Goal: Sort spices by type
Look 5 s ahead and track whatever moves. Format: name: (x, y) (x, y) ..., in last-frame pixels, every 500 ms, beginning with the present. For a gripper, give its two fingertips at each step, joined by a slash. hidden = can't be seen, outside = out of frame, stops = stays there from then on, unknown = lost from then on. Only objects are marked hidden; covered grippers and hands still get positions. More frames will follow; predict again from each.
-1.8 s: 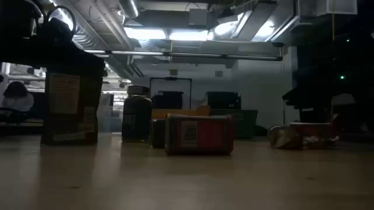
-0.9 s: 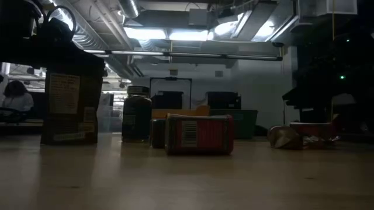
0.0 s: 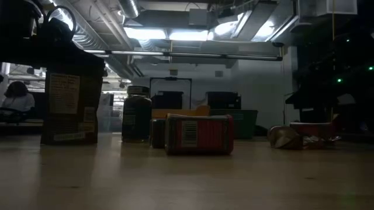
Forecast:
brown spice pouch with label: (72, 104) (72, 104) (72, 104) (72, 104) (72, 104) (72, 104) (72, 104) (72, 104) (87, 109) (103, 114) (90, 124)
robot's left gripper: (105, 67)/(104, 64) (106, 58)/(105, 54) (104, 35)/(101, 29) (121, 23)/(118, 17) (121, 24)/(118, 17) (94, 44)/(93, 34) (92, 62)/(94, 53) (91, 72)/(91, 64) (84, 92)/(84, 90) (125, 59)/(125, 59) (124, 54)/(124, 53)
robot's right gripper: (289, 106)/(298, 108) (282, 83)/(283, 92) (300, 63)/(288, 77) (300, 52)/(285, 68) (293, 56)/(281, 71) (294, 56)/(282, 71) (294, 56)/(282, 71) (294, 56)/(282, 72) (294, 58)/(282, 73) stops

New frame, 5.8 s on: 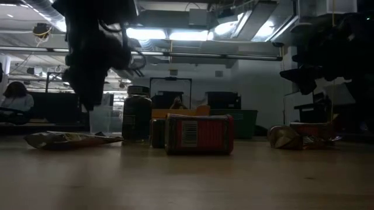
brown spice pouch with label: (69, 141) (69, 141) (69, 141) (69, 141) (69, 141) (69, 141) (69, 141) (74, 141) (86, 142) (77, 140) (101, 80)
dark green glass spice jar: (137, 115) (137, 115) (137, 115) (137, 115) (133, 115) (126, 114) stops
robot's left gripper: (91, 111)/(97, 108) (97, 134)/(99, 134) (100, 135)/(103, 136) (96, 138)/(99, 139) (92, 132)/(95, 132) (89, 115)/(93, 114) (66, 114)/(69, 112) (64, 140)/(69, 142) (72, 153)/(75, 153) (76, 143)/(76, 143) (103, 69)/(103, 69)

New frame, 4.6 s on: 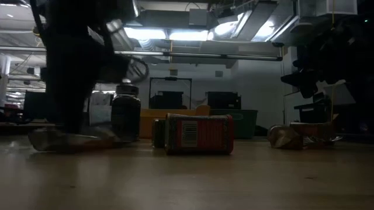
brown spice pouch with label: (74, 139) (111, 70) (134, 56) (124, 86) (118, 104) (114, 118) (115, 120) stops
robot's left gripper: (76, 131)/(76, 131) (119, 51)/(119, 51) (137, 54)/(137, 54) (123, 88)/(123, 88) (122, 108)/(122, 108) (119, 116)/(120, 116) (119, 112)/(122, 115) (127, 98)/(131, 99) (139, 77)/(142, 74) (125, 80)/(125, 72) (115, 87)/(112, 80)

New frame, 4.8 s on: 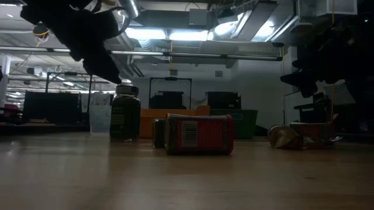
dark green glass spice jar: (126, 114) (129, 114) (131, 114) (135, 114) (143, 115) (152, 115) (157, 107) (169, 88) (161, 92) (150, 104) (150, 107)
robot's left gripper: (120, 83)/(118, 76) (112, 102)/(109, 98) (129, 103)/(129, 101) (135, 98)/(137, 95) (146, 103)/(149, 102) (152, 101)/(154, 101) (158, 95)/(160, 94) (167, 75)/(171, 71) (158, 84)/(164, 82) (148, 102)/(154, 102) (147, 106)/(156, 105)

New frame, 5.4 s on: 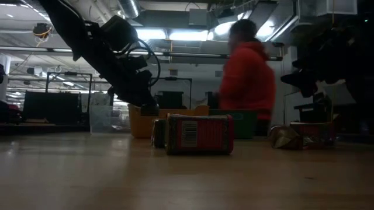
small clear spice jar with tan label: (283, 135) (283, 135) (283, 135) (283, 135) (282, 135) (281, 135) (259, 114) (241, 96) (234, 88) (228, 81) (225, 78)
robot's left gripper: (146, 107)/(155, 107) (145, 92)/(153, 89) (143, 81)/(151, 77) (142, 82)/(150, 78) (141, 84)/(150, 80) (141, 84)/(150, 80) (155, 65)/(162, 57) (173, 30)/(177, 14) (212, 45)/(221, 36) (213, 65)/(222, 56) (214, 76)/(225, 66)
robot's right gripper: (295, 68)/(284, 82) (295, 46)/(282, 61) (289, 80)/(279, 92) (287, 109)/(275, 114) (296, 132)/(281, 134) (295, 148)/(278, 143) (271, 129)/(262, 127) (233, 92)/(228, 90) (232, 92)/(228, 87) (231, 90)/(225, 84) (227, 87)/(222, 81)

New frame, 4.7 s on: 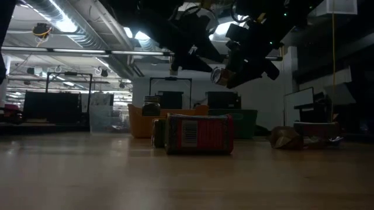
small clear spice jar with tan label: (225, 78) (224, 77) (224, 77) (227, 80) (226, 80) (226, 81) (230, 85) (233, 89) hidden hidden hidden
robot's left gripper: (213, 70)/(223, 62) (215, 80)/(225, 71) (211, 89)/(222, 81) (209, 91)/(220, 83) (209, 90)/(220, 82) (212, 85)/(223, 77) (210, 84)/(220, 76) (209, 85)/(219, 77) (209, 85)/(219, 78) (208, 85)/(219, 78) (203, 64)/(211, 59)
robot's right gripper: (228, 88)/(223, 82) (225, 86)/(220, 79) (227, 87)/(221, 80) (229, 89)/(225, 82) (229, 89)/(225, 82) (230, 89)/(225, 82) (231, 89)/(227, 83) (237, 95)/(235, 90) (238, 103)/(238, 99) (241, 114)/(241, 112) (238, 96)/(238, 95)

